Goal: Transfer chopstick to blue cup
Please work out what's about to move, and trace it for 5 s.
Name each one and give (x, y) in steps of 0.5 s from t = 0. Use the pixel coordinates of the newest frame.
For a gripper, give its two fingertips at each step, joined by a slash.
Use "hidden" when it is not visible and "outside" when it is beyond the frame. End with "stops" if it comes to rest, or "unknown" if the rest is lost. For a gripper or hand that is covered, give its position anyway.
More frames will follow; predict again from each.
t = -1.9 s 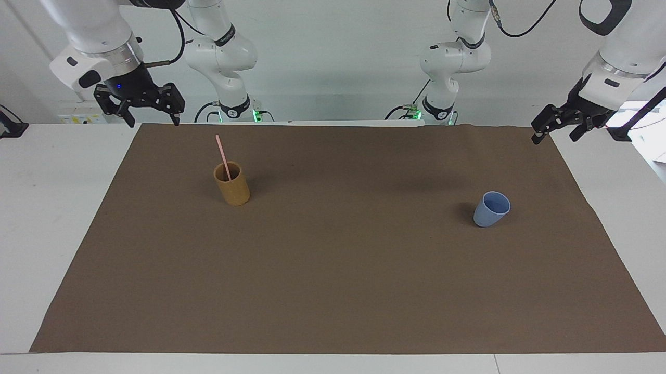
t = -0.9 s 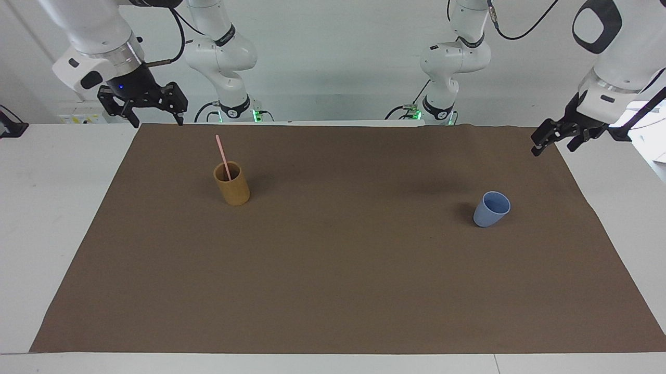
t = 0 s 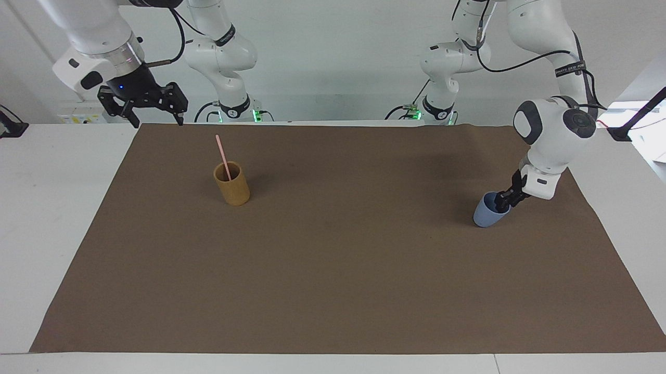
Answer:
blue cup: (491, 209) (477, 209) (396, 197) (372, 191) stops
robot's left gripper: (500, 210)/(514, 204) (486, 206)/(488, 205) (403, 191)/(404, 190) (381, 187)/(383, 186) (384, 188)/(385, 187) (380, 189)/(399, 178) (484, 160)/(510, 147) (530, 149)/(562, 144) stops
robot's right gripper: (138, 125)/(179, 123) (139, 125)/(179, 123) (139, 125)/(180, 123) (148, 129)/(187, 126) (173, 143)/(209, 137) (199, 151)/(231, 145) (211, 155)/(231, 150) (216, 155)/(228, 152) (216, 155)/(226, 153) (220, 154)/(223, 153) (217, 142)/(219, 141)

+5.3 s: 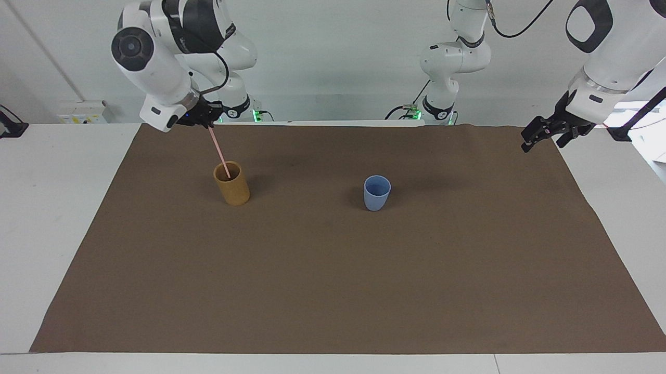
pink chopstick: (219, 148) (251, 117) (327, 128) (379, 143) (384, 154) (378, 163) (375, 168) stops
robot's right gripper: (206, 120)/(209, 120) (239, 84)/(243, 84) (342, 89)/(345, 89) (382, 119)/(385, 119) (385, 128)/(387, 129) (381, 139)/(384, 140) (376, 144)/(380, 145) (357, 138)/(381, 147) (250, 159)/(283, 163) (140, 122)/(181, 124) (130, 120)/(170, 119)

